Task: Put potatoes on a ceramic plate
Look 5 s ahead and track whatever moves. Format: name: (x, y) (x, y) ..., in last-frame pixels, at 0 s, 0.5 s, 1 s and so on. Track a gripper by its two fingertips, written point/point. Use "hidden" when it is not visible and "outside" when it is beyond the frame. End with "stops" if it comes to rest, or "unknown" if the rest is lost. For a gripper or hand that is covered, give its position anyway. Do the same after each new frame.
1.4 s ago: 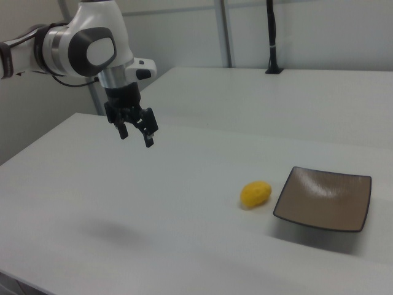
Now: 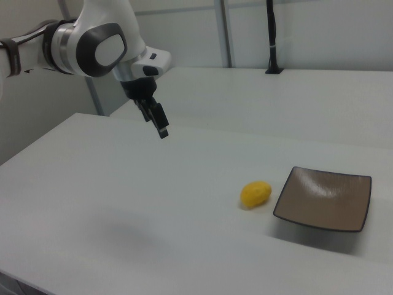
yellow potato: (255, 194) (255, 194) (255, 194) (255, 194) (255, 194) (256, 193) (257, 192) (259, 191) (267, 185) (279, 174) (297, 178)
gripper: (165, 136)/(151, 121) (189, 135)/(176, 118) (219, 154)/(206, 136) (235, 173)/(222, 156) (246, 181)/(233, 165) (257, 195)/(243, 179) (265, 203)/(250, 188) (266, 202)/(256, 191) (262, 187)/(252, 178) (280, 177)/(270, 167) (305, 183)/(295, 171)

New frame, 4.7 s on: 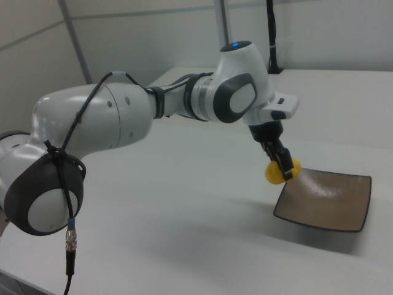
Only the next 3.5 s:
yellow potato: (283, 171) (303, 181) (323, 191) (333, 197) (329, 198) (325, 198) stops
gripper: (289, 178)/(279, 167) (310, 186)/(299, 173) (311, 187)/(298, 172) (309, 188)/(294, 171) (259, 179)/(240, 168) (184, 168)/(162, 162) (143, 159)/(119, 153) (151, 148)/(128, 142)

